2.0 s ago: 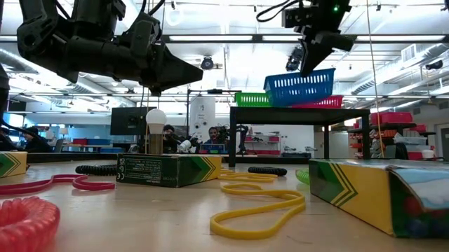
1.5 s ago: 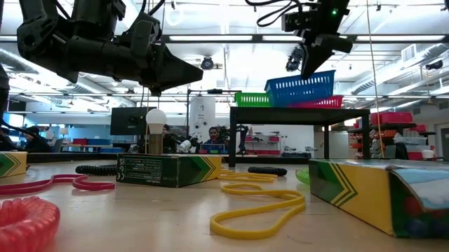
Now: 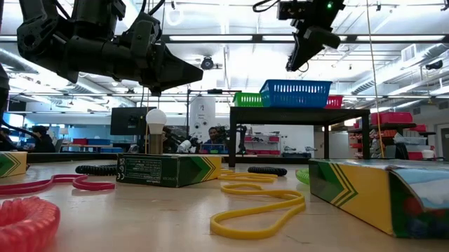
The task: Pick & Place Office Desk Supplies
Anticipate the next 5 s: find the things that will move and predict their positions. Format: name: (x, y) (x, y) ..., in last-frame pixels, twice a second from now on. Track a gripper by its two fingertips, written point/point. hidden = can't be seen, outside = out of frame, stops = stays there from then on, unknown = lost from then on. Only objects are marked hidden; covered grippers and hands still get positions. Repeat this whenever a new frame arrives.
robot's right gripper: (293, 71)/(292, 70) (284, 65)/(284, 65) (282, 74)/(282, 74) (288, 76)/(288, 76) (285, 78)/(285, 78) (280, 86)/(280, 86) (287, 80)/(287, 80) (309, 92)/(309, 92) (326, 114)/(327, 116) (337, 151)/(349, 155) (337, 176)/(344, 175)

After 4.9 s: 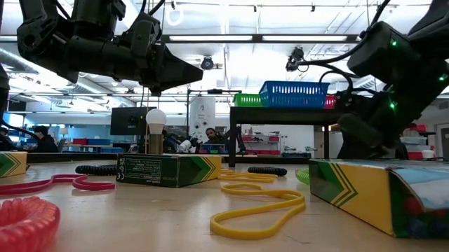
yellow-green spiral wrist coil: hidden hidden (306, 67) (301, 66) (295, 64) hidden hidden hidden hidden hidden hidden
robot's right gripper: (336, 176)/(345, 175) (339, 168)/(340, 169) (312, 67)/(313, 69) (291, 11)/(293, 13) (300, 52)/(301, 53) (305, 84)/(307, 85) (306, 91)/(308, 91) (311, 102)/(313, 102) (311, 110)/(313, 110) (314, 93)/(321, 92) (317, 59)/(317, 59)

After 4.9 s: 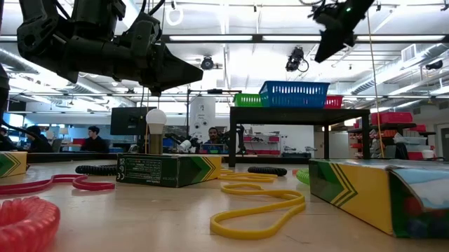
yellow rubber band: (214, 172) (214, 172) (214, 172) (214, 172) (214, 172) (214, 172) (214, 172) (214, 172) (213, 171) (213, 170) (207, 163)
robot's left gripper: (202, 77)/(203, 74) (202, 77)/(203, 74) (202, 77)/(203, 74) (202, 77)/(203, 74) (208, 66)/(209, 61) (235, 47)/(237, 42) (237, 110)/(239, 108) (210, 163)/(205, 166) (210, 167)/(205, 171) (206, 170)/(206, 170) (199, 124)/(199, 124)
robot's right gripper: (316, 61)/(318, 62) (319, 42)/(319, 42) (322, 45)/(322, 45) (327, 74)/(327, 74) (327, 90)/(326, 90) (327, 88)/(326, 89) (325, 85)/(325, 86) (325, 85)/(324, 85) (324, 82)/(324, 82) stops

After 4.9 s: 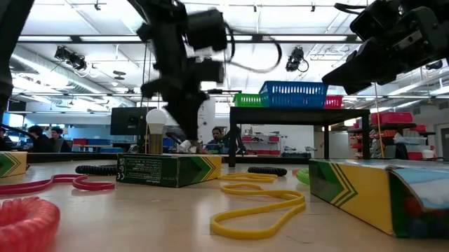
yellow rubber band: (207, 161) (209, 169) (209, 170) (209, 170) (209, 170) (208, 148) (207, 107) (216, 71) (231, 67) (247, 88) hidden
robot's left gripper: (195, 138)/(195, 138) (209, 80)/(209, 80) (199, 117)/(198, 116) (196, 163)/(192, 165) (194, 175)/(194, 175) (199, 146)/(198, 146) (205, 91)/(205, 91) (222, 66)/(222, 66) (238, 45)/(238, 45) (260, 73)/(260, 73) (256, 96)/(256, 96)

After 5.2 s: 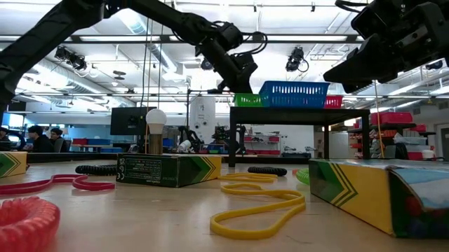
red rubber band: hidden hidden hidden hidden hidden hidden hidden hidden hidden (353, 141) (320, 119)
robot's left gripper: (254, 98)/(254, 98) (253, 100)/(256, 99) (250, 79)/(252, 78) (233, 76)/(233, 76) (202, 73)/(202, 72) (192, 81)/(192, 81) (184, 84)/(184, 84) (193, 84)/(193, 84) (223, 77)/(223, 77) (256, 74)/(261, 64) (286, 82)/(297, 72)
robot's right gripper: (325, 76)/(324, 77) (325, 76)/(324, 77) (325, 76)/(324, 77) (325, 76)/(324, 77) (327, 82)/(326, 83) (335, 115)/(335, 115) (364, 153)/(365, 155) (370, 181)/(370, 179) (361, 172)/(360, 172) (336, 121)/(336, 121) (305, 91)/(305, 91)

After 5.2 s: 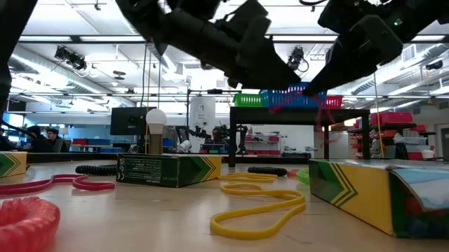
red rubber band: (307, 111) (305, 99) (279, 102) (250, 55) (236, 61) (238, 64) (251, 85) hidden hidden hidden hidden
robot's left gripper: (288, 88)/(299, 82) (282, 95)/(286, 94) (260, 81)/(260, 81) (240, 40)/(240, 39) (231, 49)/(231, 48) (242, 47)/(242, 47) (255, 78)/(255, 78) (256, 87)/(261, 84) (250, 75)/(255, 73) (244, 65)/(244, 65) (221, 73)/(221, 73)
robot's right gripper: (304, 94)/(304, 94) (296, 83)/(296, 83) (294, 82)/(295, 83) (296, 85)/(296, 85) (296, 85)/(296, 85) (295, 84)/(295, 84) (295, 84)/(295, 84) (295, 84)/(295, 84) (296, 85)/(296, 85) (296, 85)/(296, 85) (302, 85)/(302, 85)

